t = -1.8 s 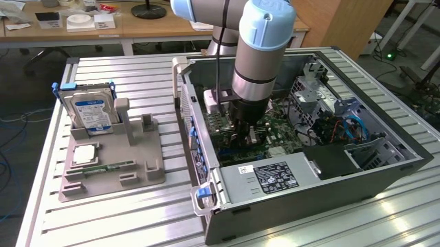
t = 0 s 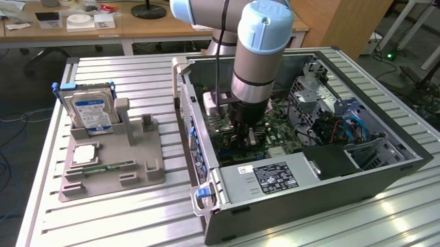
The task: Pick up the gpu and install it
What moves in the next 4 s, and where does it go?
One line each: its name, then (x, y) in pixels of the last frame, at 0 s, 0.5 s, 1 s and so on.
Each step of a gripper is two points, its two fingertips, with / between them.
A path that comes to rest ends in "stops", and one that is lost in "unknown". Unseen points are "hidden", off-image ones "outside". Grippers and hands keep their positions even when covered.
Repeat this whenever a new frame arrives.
gripper: (236, 144)/(238, 150) (236, 144)/(238, 150) (235, 144)/(237, 150) (236, 141)/(238, 149) (237, 136)/(240, 144) (238, 131)/(241, 139) (239, 127)/(242, 135) (240, 129)/(241, 133) (241, 131)/(241, 131)

